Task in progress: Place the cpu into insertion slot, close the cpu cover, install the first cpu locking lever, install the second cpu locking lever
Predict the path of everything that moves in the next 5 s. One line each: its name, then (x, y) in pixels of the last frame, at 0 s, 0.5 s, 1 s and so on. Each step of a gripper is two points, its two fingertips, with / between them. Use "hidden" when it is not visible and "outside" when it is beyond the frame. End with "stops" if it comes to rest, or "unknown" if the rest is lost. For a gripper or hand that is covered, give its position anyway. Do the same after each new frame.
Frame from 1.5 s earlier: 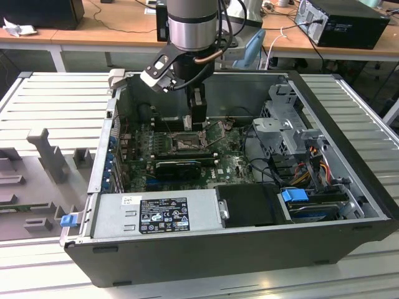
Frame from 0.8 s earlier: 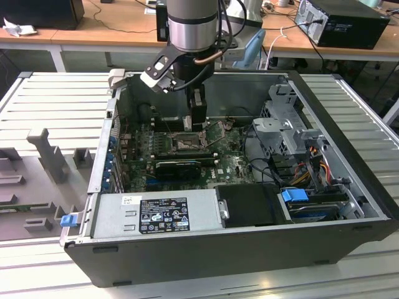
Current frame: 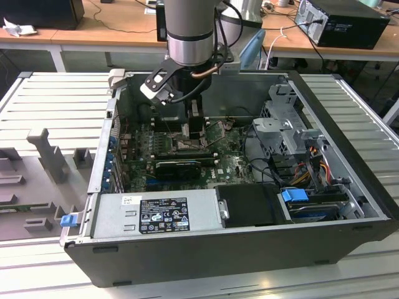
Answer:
silver square CPU: (193, 131) (192, 133) (191, 135) (190, 136) (188, 137) (188, 139) stops
gripper: (194, 140)/(192, 126) (193, 142)/(192, 129) (192, 144)/(190, 131) (191, 144)/(189, 131) (189, 147)/(187, 135) (188, 149)/(187, 136) (188, 150)/(187, 137) (188, 150)/(187, 138) (188, 151)/(187, 137) (188, 150)/(187, 135) (188, 146)/(187, 136)

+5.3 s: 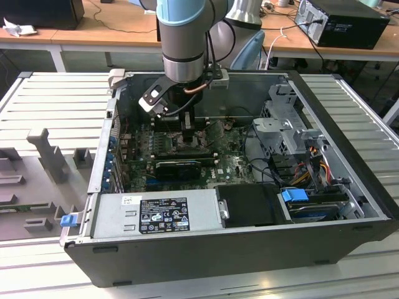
gripper: (188, 143)/(187, 138) (188, 140)/(188, 140) (188, 138)/(188, 138) (188, 137)/(188, 136) (190, 136)/(190, 136) (190, 136)/(190, 136) (190, 134)/(190, 134) (190, 133)/(190, 133) (191, 133)/(191, 133) (191, 131)/(191, 131) (192, 129)/(192, 129)

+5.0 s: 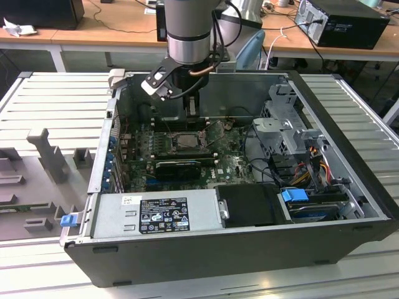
gripper: (192, 129)/(192, 129) (193, 128)/(193, 128) (194, 127)/(194, 127) (196, 126)/(196, 125) (196, 125)/(196, 125) (200, 125)/(200, 124) (203, 124)/(203, 124) (207, 124)/(207, 124) (210, 124)/(210, 124) (214, 124)/(214, 124) (220, 124)/(219, 123)

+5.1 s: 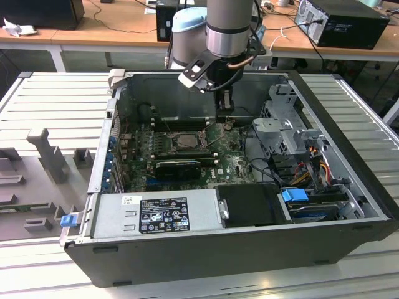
gripper: (220, 124)/(220, 123) (224, 124)/(224, 123) (227, 123)/(227, 123) (229, 124)/(229, 123) (231, 124)/(231, 124) (231, 127)/(231, 127) (230, 130)/(230, 130) (229, 130)/(228, 130) stops

